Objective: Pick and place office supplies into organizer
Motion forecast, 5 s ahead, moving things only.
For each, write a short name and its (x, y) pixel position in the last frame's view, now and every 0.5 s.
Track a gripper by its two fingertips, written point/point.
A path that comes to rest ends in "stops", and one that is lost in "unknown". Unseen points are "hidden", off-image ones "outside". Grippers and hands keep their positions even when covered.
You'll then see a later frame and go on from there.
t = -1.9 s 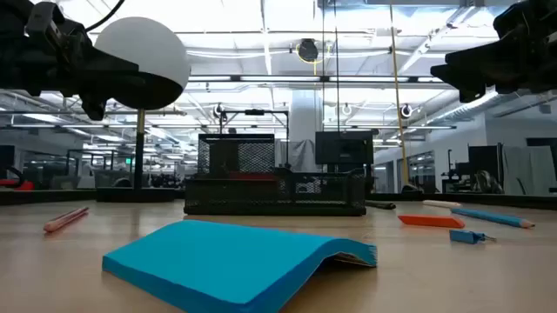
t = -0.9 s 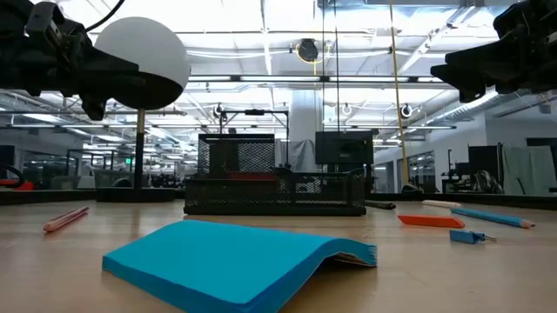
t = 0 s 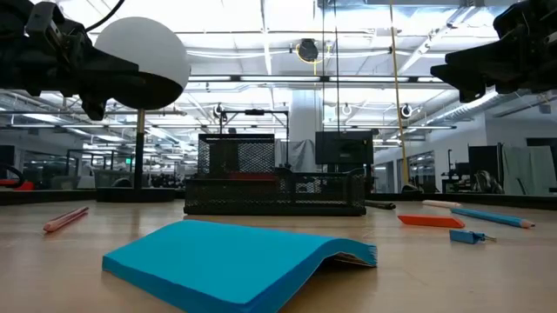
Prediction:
robot's left gripper: (143, 81)/(139, 69) (143, 81)/(139, 69) (143, 81)/(139, 69) (143, 81)/(139, 69) (143, 81)/(139, 69) (143, 81)/(139, 69) (143, 81)/(139, 69) (143, 80)/(139, 71) (144, 74)/(140, 63) (144, 59)/(140, 48) (142, 54)/(139, 43)
robot's right gripper: (444, 72)/(431, 81) (444, 72)/(431, 81) (444, 72)/(431, 81) (444, 72)/(431, 81) (444, 72)/(431, 81) (444, 72)/(431, 81) (444, 72)/(431, 81) (444, 72)/(431, 81) (443, 63)/(431, 76) (441, 48)/(430, 63) (442, 39)/(430, 57)

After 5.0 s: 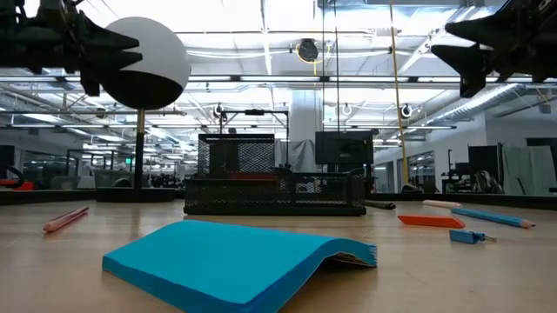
robot's left gripper: (142, 54)/(139, 43) (148, 5)/outside outside outside outside outside outside outside stops
robot's right gripper: (442, 39)/(430, 57) outside/(438, 14) outside outside outside outside outside outside outside outside outside/(402, 10)

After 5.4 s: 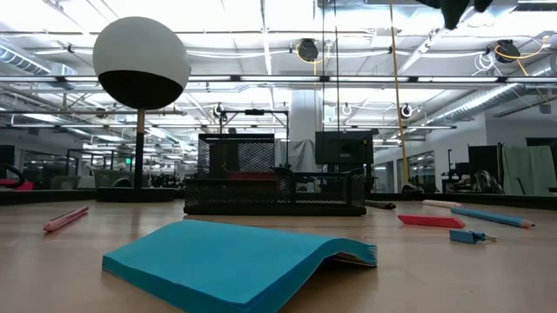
blue binder clip: (469, 237) (469, 237) (469, 237) (469, 237) (469, 237) (469, 237) (469, 237) (469, 237) (440, 231) (377, 218) (354, 215)
robot's right gripper: (476, 7)/(450, 24) outside/(490, 20) outside/(523, 5) outside outside outside outside outside outside outside outside

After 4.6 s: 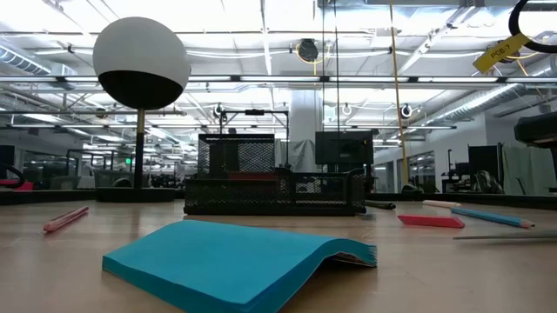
yellow-handled scissors: (531, 235) (529, 234) (531, 177) (505, 123) (431, 104) (347, 57) (318, 25) (312, 14) (314, 12) (311, 12) (295, 11)
blue binder clip: (365, 216) (351, 215) stops
robot's right gripper: outside outside outside outside (516, 125)/(510, 126) (378, 82)/(375, 83) (320, 33)/(319, 34) (302, 3)/(301, 3) (307, 12)/(308, 12) (302, 17)/(303, 17) (287, 8)/(287, 8)

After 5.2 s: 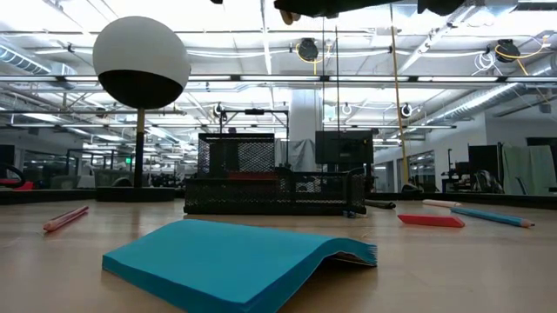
yellow-handled scissors: (289, 11) (284, 12) (279, 12) (276, 13) (273, 12) (265, 9) (247, 4) hidden hidden hidden hidden
robot's right gripper: (277, 8)/(278, 8) outside/(266, 0) outside (266, 9)/(267, 9) (265, 10)/(267, 10) (260, 0)/(268, 1) outside outside outside outside outside

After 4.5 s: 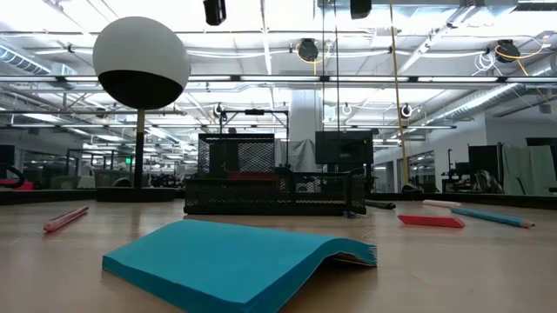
yellow-handled scissors: hidden hidden hidden hidden hidden hidden hidden (278, 5) (269, 14) (253, 21) (254, 30)
robot's right gripper: outside outside outside outside outside outside outside outside outside outside (257, 8)/(258, 9)

